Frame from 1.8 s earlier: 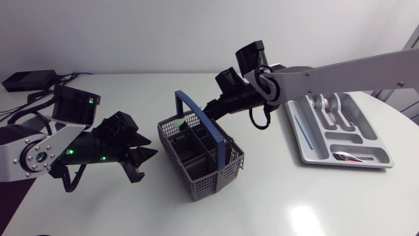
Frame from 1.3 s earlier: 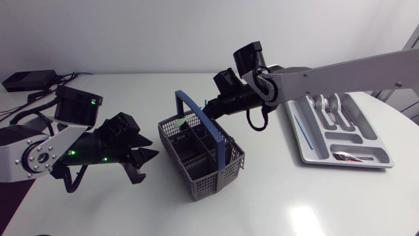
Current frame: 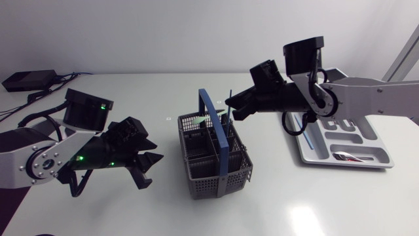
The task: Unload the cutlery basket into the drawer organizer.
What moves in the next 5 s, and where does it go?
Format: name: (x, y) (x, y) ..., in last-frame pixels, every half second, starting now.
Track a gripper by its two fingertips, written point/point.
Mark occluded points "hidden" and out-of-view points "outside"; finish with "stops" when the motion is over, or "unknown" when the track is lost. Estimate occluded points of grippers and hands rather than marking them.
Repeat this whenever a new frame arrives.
gray cutlery basket with blue handle: (214, 151) (214, 151) (214, 151) (214, 151) (214, 151) (213, 152) (207, 153) (200, 153) (197, 154) stops
blue chopstick: (228, 115) (259, 120) (289, 125) (311, 131) (305, 137) stops
robot's left gripper: (157, 146)/(164, 158) (157, 146)/(164, 158) (157, 146)/(164, 158) (157, 147)/(164, 158) (156, 145)/(163, 156) (162, 131)/(170, 138) (170, 129)/(178, 136) (164, 122)/(172, 129) (150, 124)/(158, 133) (148, 135)/(156, 145) (150, 137)/(158, 147)
robot's right gripper: (226, 102)/(226, 102) (263, 46)/(263, 46) (317, 89)/(317, 89) (308, 116)/(308, 116) (301, 116)/(307, 117) (273, 131)/(284, 126) (245, 164)/(254, 155) (234, 171)/(243, 158) (230, 134)/(235, 113) (220, 128)/(222, 108) (211, 123)/(211, 112)

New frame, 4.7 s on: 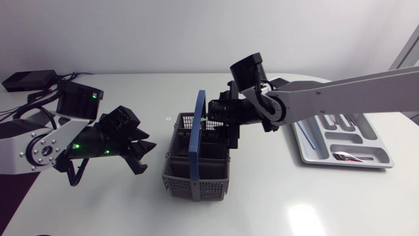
light green plastic spoon: (213, 119) (209, 118) (208, 118) (207, 117) (207, 117) (207, 117) (207, 117) (205, 116) (213, 112) (258, 120) (323, 138)
robot's left gripper: (149, 136)/(157, 146) (151, 137)/(159, 147) (154, 140)/(162, 150) (155, 142)/(162, 152) (158, 145)/(165, 155) (158, 145)/(165, 155) (159, 145)/(166, 155) (160, 146)/(167, 155) (161, 145)/(167, 155) (162, 142)/(168, 152) (160, 140)/(167, 151)
robot's right gripper: (215, 129)/(216, 111) (209, 121)/(209, 113) (210, 120)/(209, 112) (208, 118)/(207, 109) (212, 124)/(210, 116) (208, 119)/(207, 111) (209, 122)/(208, 114) (208, 123)/(208, 120) (212, 116)/(212, 116) (261, 125)/(261, 125) (339, 147)/(339, 147)

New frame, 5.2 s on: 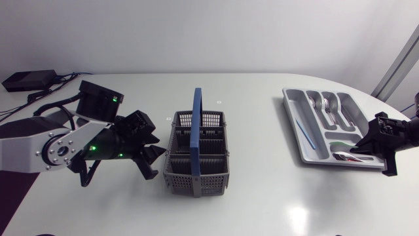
gray cutlery basket with blue handle: (197, 150) (197, 150) (197, 150) (197, 150) (197, 150) (195, 144) (191, 142) (195, 147) (199, 151) (195, 148) (196, 147)
robot's left gripper: (159, 141)/(166, 151) (159, 142)/(166, 153) (156, 137)/(163, 149) (154, 154)/(161, 168) (167, 187)/(170, 201) (164, 171)/(168, 181) (155, 162)/(159, 171) (154, 160)/(159, 169) (154, 145)/(159, 152) (143, 129)/(149, 137) (150, 149)/(155, 158)
robot's right gripper: (349, 153)/(349, 153) (355, 155)/(355, 155) (365, 149)/(365, 134) (296, 128)/(300, 109) (246, 115)/(253, 101) (229, 109)/(237, 97) (222, 114)/(224, 112) (241, 134)/(242, 132) (242, 145)/(243, 142) (246, 146)/(247, 143) (247, 147)/(248, 144)

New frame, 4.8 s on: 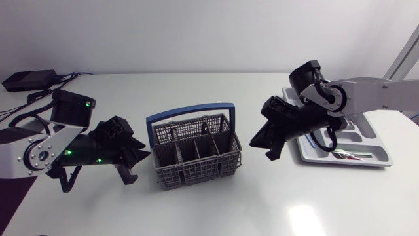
gray cutlery basket with blue handle: (195, 148) (198, 146) (201, 138) (202, 133) (205, 131) stops
robot's left gripper: (146, 146)/(151, 154) (156, 151)/(160, 159) (161, 136)/(166, 144) (162, 130)/(166, 138) (167, 131)/(171, 138) (166, 130)/(170, 138) (164, 130)/(169, 137) (155, 130)/(161, 138) (134, 116)/(149, 134) (101, 104)/(128, 121) (71, 97)/(107, 110)
robot's right gripper: (250, 147)/(252, 144) (240, 150)/(241, 147) (240, 149)/(242, 146) (239, 145)/(240, 142) (243, 142)/(245, 139) (243, 142)/(245, 139) (242, 142)/(243, 139) (250, 149)/(256, 140) (265, 145)/(279, 126) (294, 122)/(319, 106) (325, 122)/(359, 109)

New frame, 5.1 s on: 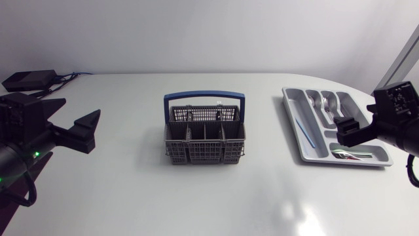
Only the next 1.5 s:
robot's left gripper: (66, 98)/(103, 111) (52, 119)/(92, 127) (55, 143)/(92, 146) unknown
robot's right gripper: (331, 120)/(366, 109) (346, 128)/(390, 121) (336, 141)/(376, 140) unknown

